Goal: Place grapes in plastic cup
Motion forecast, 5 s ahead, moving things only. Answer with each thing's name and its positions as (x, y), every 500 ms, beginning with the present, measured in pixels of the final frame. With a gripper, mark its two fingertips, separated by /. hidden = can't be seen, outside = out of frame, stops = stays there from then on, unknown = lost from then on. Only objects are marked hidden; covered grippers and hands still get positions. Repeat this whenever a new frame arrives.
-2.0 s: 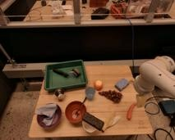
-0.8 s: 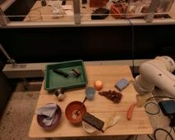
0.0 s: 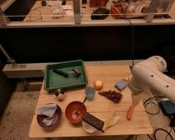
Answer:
robot's right gripper: (134, 104)/(124, 84) (129, 102)/(118, 83) (125, 100)/(114, 82) (122, 99)/(110, 81) (120, 99)/(109, 81) (119, 98)/(107, 82) (117, 98)/(106, 82) (116, 99)/(105, 83) (114, 99)/(104, 83) (113, 98)/(103, 83) (112, 99)/(102, 84)

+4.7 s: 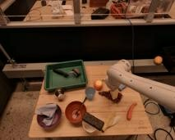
bunch of dark red grapes: (112, 96) (112, 96) (112, 96) (112, 96) (112, 96) (112, 95) (112, 93) (113, 94) (113, 92) (112, 91) (111, 90)
orange peach: (98, 85) (98, 85) (98, 85) (98, 85) (98, 85) (98, 85) (97, 86) (99, 83) (102, 83) stops
robot's right gripper: (113, 98)/(103, 84) (112, 99)/(102, 85) (112, 100)/(102, 86) (112, 100)/(103, 86) (112, 100)/(103, 86) (111, 100)/(103, 87) (108, 96)/(105, 91) (108, 92)/(107, 92) (107, 90)/(106, 89) (106, 89)/(105, 88) (106, 88)/(105, 86)

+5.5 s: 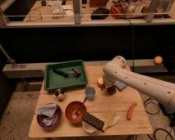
bunch of dark red grapes: (109, 89) (108, 88) (106, 87) (105, 86) (103, 86) (103, 85) (102, 85) (101, 84) (100, 84) (99, 84) (98, 83)
robot's right gripper: (105, 86)/(105, 85) (104, 85)/(103, 84) (103, 85)/(102, 84) (102, 84)/(101, 83) (101, 84)/(100, 83) (100, 84)/(99, 83) (99, 83)/(99, 82) (99, 82)/(98, 81) (98, 82)/(97, 81) (97, 83)/(96, 82) (96, 84)/(95, 83)

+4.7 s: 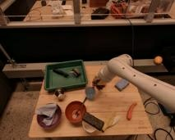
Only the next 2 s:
bunch of dark red grapes: (98, 84) (97, 83) (97, 80) (97, 81) (95, 83)
robot's right gripper: (96, 83)/(95, 82) (95, 83)/(94, 82) (95, 80)/(94, 79) (95, 80)/(94, 79) (94, 82)/(93, 81)

